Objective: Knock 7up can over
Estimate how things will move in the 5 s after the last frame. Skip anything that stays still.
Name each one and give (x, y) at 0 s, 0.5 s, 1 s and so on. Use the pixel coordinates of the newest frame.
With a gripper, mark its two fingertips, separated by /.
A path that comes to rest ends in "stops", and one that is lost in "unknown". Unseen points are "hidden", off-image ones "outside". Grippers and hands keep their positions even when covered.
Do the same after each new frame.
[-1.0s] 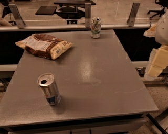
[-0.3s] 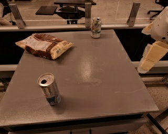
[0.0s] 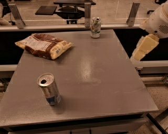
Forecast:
robot gripper: (133, 60)/(140, 26) (123, 48)/(134, 21) (109, 38)/(123, 16) (98, 31)/(112, 14) (93, 30)/(104, 17) (91, 29)/(99, 19) (88, 28)/(95, 20) (89, 28)/(94, 21) (91, 27)/(93, 23) (92, 28)/(95, 23) (94, 28)/(96, 24)

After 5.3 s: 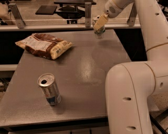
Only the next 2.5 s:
white and green 7up can: (99, 25) (98, 26) (97, 27) (96, 29) (90, 36) (85, 42)
robot gripper: (95, 29)/(97, 24) (95, 30)/(97, 25) (95, 31)/(97, 26) (94, 33)/(96, 27) (95, 38)/(95, 28) (96, 42)/(94, 28)

